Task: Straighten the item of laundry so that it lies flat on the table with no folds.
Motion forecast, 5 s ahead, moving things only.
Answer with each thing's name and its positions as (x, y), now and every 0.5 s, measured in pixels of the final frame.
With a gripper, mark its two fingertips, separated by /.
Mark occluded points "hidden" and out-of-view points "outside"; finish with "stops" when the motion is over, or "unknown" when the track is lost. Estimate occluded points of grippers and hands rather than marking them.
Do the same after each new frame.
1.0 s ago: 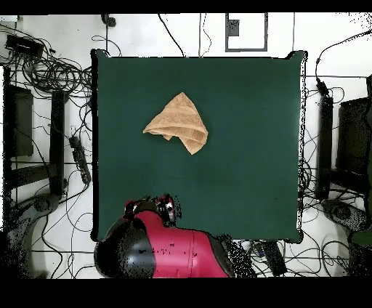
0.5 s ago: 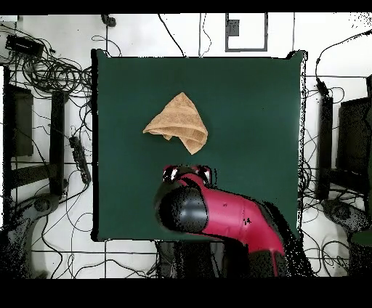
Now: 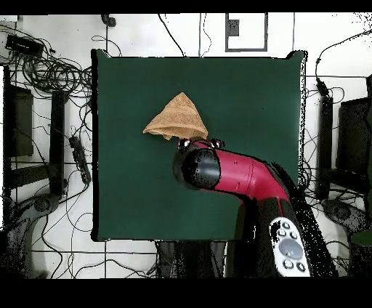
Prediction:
gripper: (195, 141)/(208, 142) (189, 121)/(201, 121) (177, 115)/(189, 114) (179, 113)/(190, 112) (179, 112)/(190, 111) (179, 111)/(191, 111) (179, 111)/(191, 110) (179, 111)/(190, 110) (179, 111)/(190, 109) (179, 111)/(190, 109) (186, 110)/(186, 110)

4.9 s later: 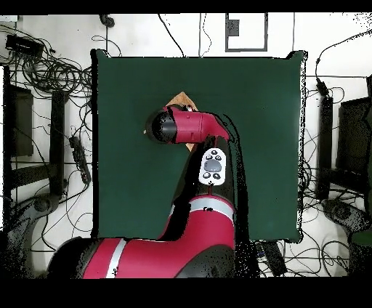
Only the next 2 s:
gripper: (185, 110)/(185, 110) (187, 109)/(187, 109) (183, 109)/(194, 108) (183, 109)/(194, 108) (188, 104)/(199, 103)

